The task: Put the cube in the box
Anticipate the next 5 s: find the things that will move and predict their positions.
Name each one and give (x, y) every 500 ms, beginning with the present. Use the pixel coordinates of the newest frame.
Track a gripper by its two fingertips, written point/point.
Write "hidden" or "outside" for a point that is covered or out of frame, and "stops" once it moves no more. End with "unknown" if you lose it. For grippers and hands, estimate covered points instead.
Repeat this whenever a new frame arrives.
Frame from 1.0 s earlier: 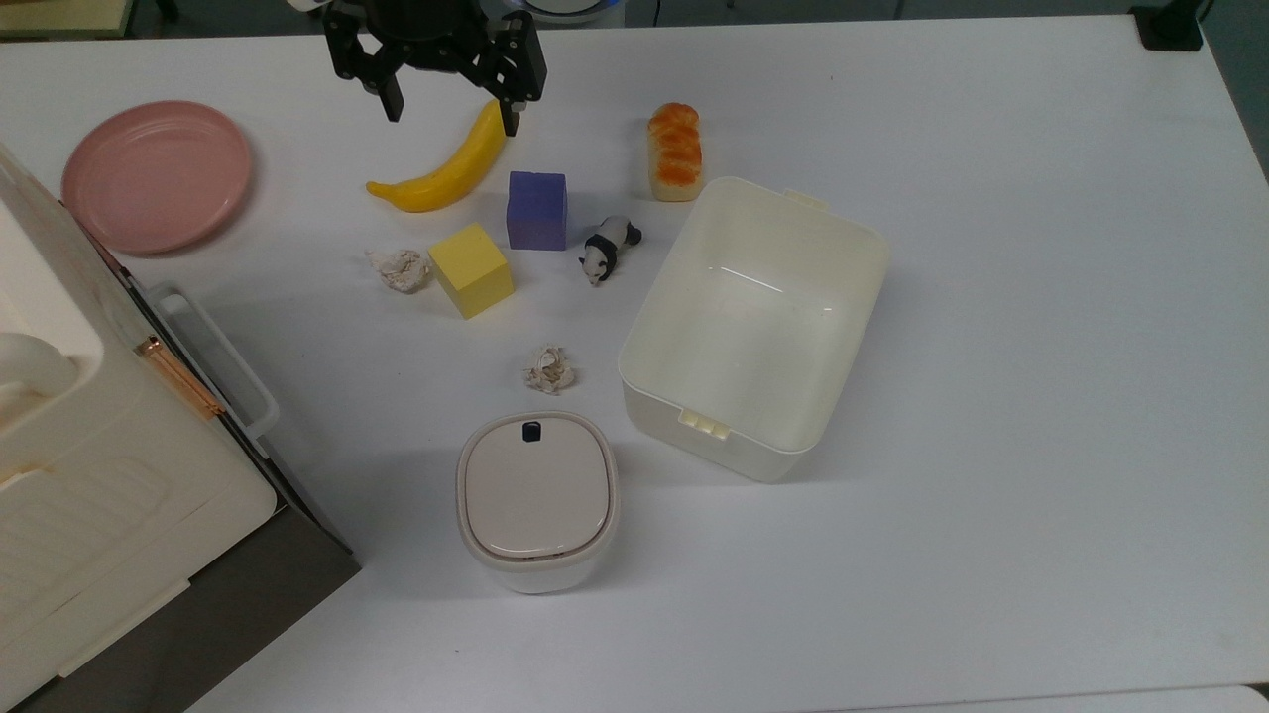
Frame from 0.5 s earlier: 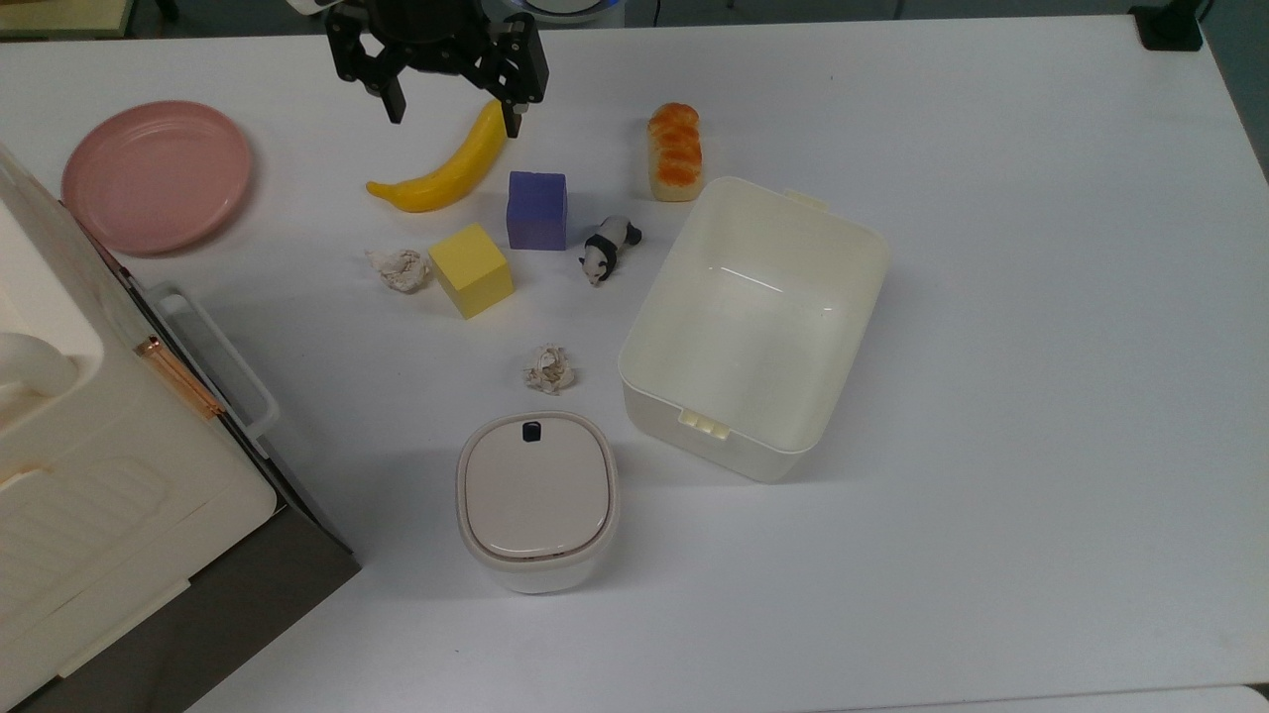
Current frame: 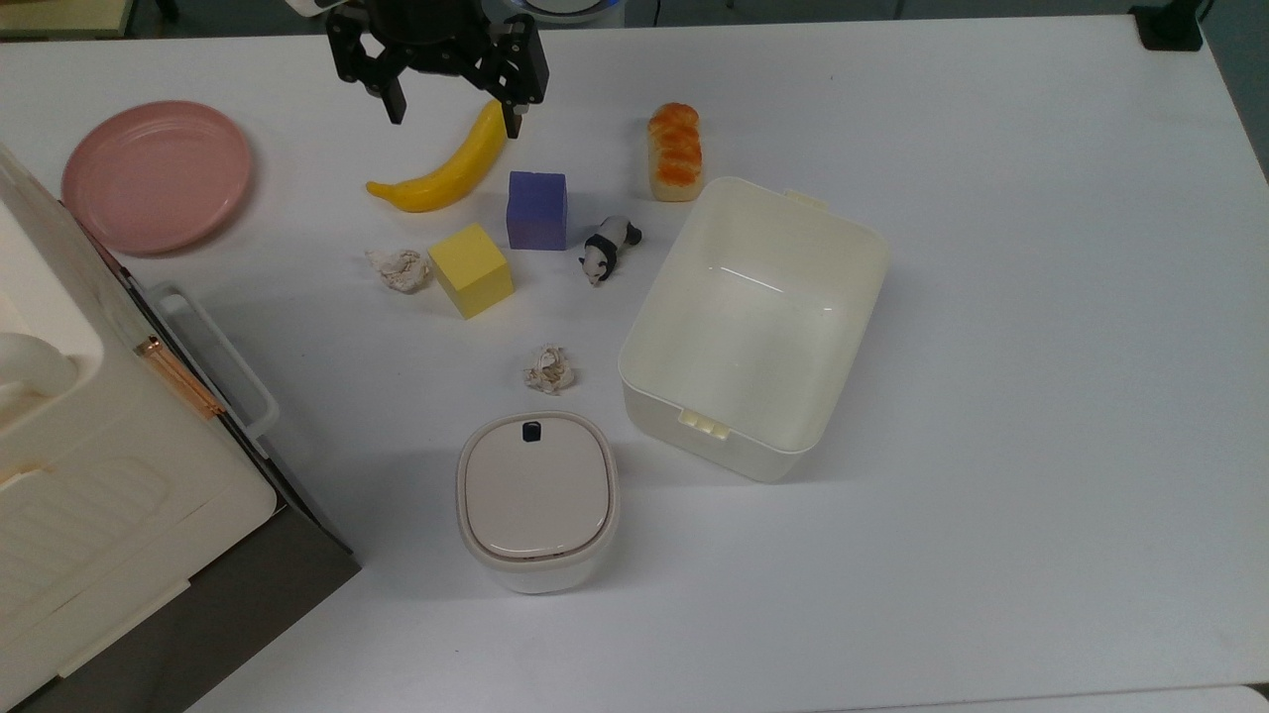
yellow cube: (472, 271) (472, 271) (472, 271) (472, 271) (472, 271) (474, 271) (477, 270) (477, 272) (487, 269) (586, 238) (760, 280)
black two-finger gripper: (397, 121)/(514, 137) (399, 123)/(516, 136) (406, 123)/(523, 115) (406, 143)/(514, 117) (401, 216)/(498, 183) (417, 283)/(502, 246) (440, 291)/(518, 252) (446, 290)/(512, 255) (456, 282)/(514, 253) (548, 244)/(615, 220) (720, 274)/(797, 252)

